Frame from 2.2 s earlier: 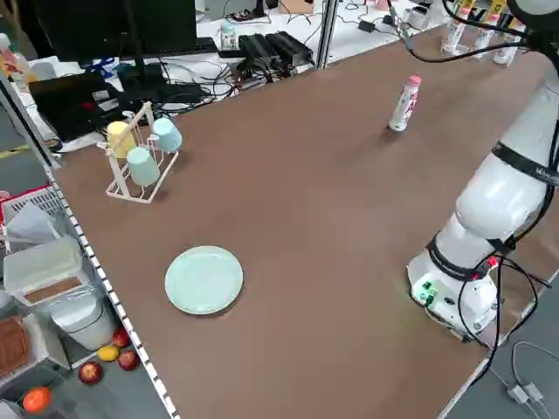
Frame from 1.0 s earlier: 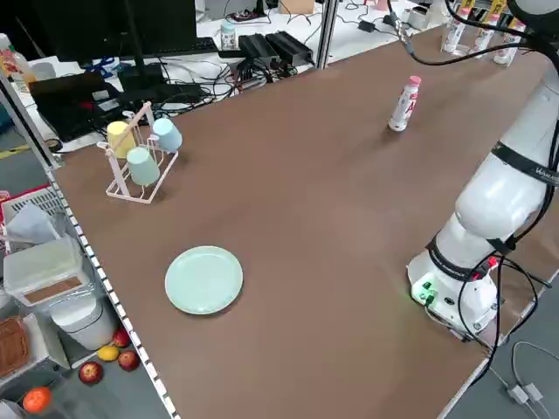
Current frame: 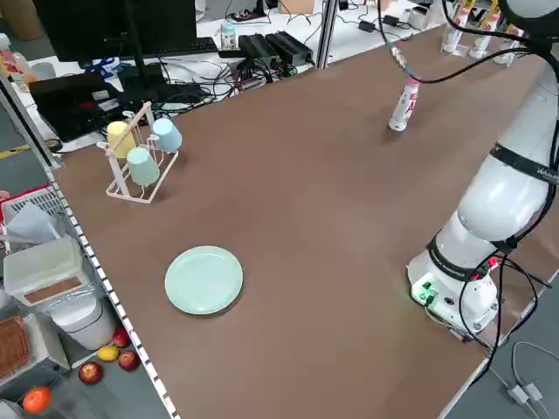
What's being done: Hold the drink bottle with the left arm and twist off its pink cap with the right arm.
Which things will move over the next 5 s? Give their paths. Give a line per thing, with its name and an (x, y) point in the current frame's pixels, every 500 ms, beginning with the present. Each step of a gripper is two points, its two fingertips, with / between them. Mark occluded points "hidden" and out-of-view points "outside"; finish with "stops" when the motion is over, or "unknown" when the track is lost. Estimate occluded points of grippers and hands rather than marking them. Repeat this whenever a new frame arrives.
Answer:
left gripper: outside outside outside outside (386, 21)/(367, 7) (388, 38)/(368, 23) (390, 53)/(370, 37) (393, 65)/(374, 50) (397, 78)/(377, 62) (402, 88)/(383, 72) (406, 95)/(387, 78)
right gripper: outside outside outside outside outside outside outside outside (457, 50)/(434, 34) (452, 54)/(429, 38) (447, 58)/(424, 42)

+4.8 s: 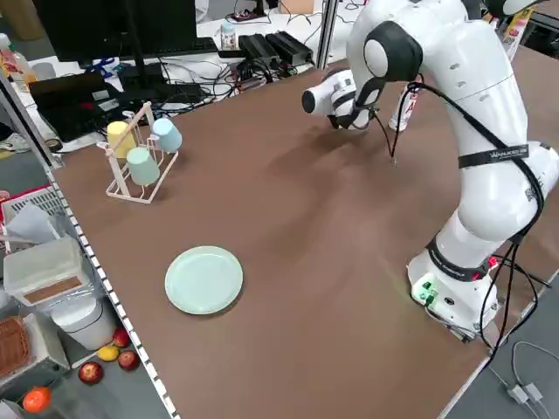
left gripper: (405, 94)/(386, 78) (407, 96)/(388, 80) (409, 98)/(390, 82) (412, 99)/(393, 83) (416, 100)/(397, 84) (418, 103)/(398, 87) (419, 105)/(399, 88) stops
right gripper: (448, 57)/(425, 41) (445, 59)/(422, 44) (441, 62)/(419, 46) (439, 64)/(416, 49) (437, 66)/(414, 51) (436, 67)/(413, 51) (435, 68)/(413, 52) (435, 68)/(412, 52) stops

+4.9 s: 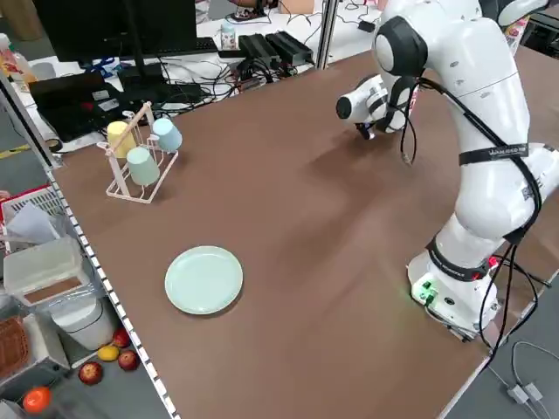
right gripper: (433, 72)/(411, 56) (433, 72)/(411, 56) (433, 72)/(410, 56) (432, 73)/(409, 57) (431, 74)/(408, 58) (430, 75)/(407, 60) (428, 77)/(406, 62) (428, 78)/(405, 62) stops

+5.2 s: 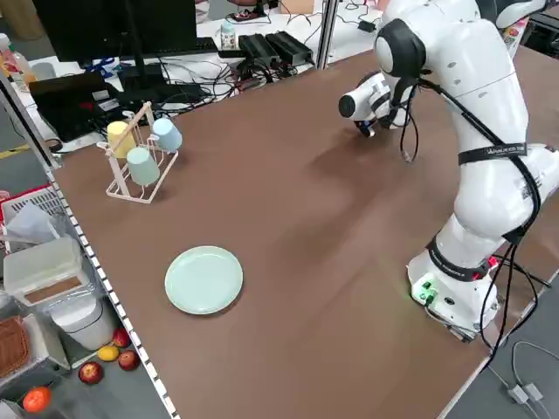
right gripper: (425, 82)/(402, 66) (423, 83)/(401, 68) (422, 84)/(399, 69) (421, 84)/(400, 69) (421, 84)/(400, 70) (420, 83)/(401, 70) (417, 80)/(404, 71) (416, 78)/(405, 73) (417, 75)/(406, 75) stops

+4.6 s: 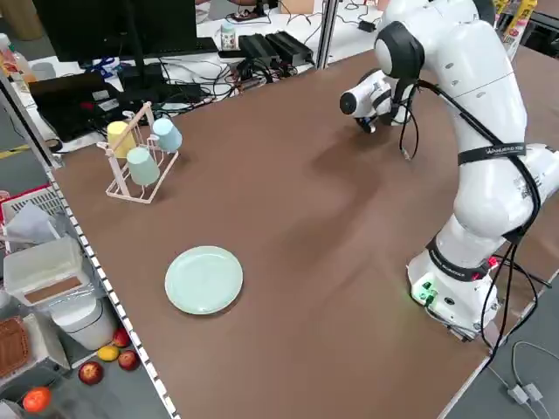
right gripper: (418, 72)/(406, 78) (415, 71)/(407, 79) (413, 69)/(407, 80) (412, 67)/(406, 82) (411, 65)/(405, 83) (416, 70)/(399, 82) (420, 75)/(394, 79) (420, 80)/(394, 74) (418, 83)/(396, 71) stops

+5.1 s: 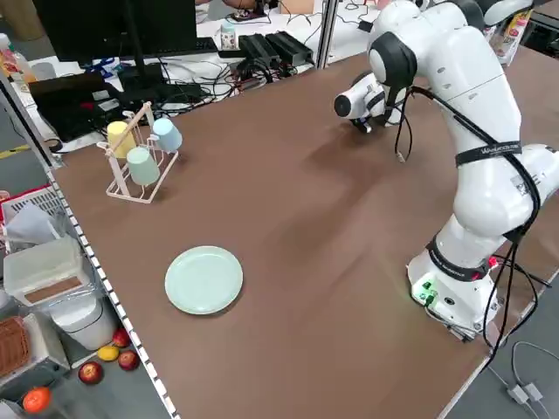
right gripper: (417, 84)/(396, 68) (416, 83)/(396, 68) (416, 83)/(396, 69) (415, 83)/(397, 69) (413, 81)/(399, 71) (411, 79)/(401, 72) (411, 79)/(400, 72) (411, 78)/(400, 72) (411, 76)/(400, 74) (411, 75)/(399, 76) (410, 72)/(400, 78)

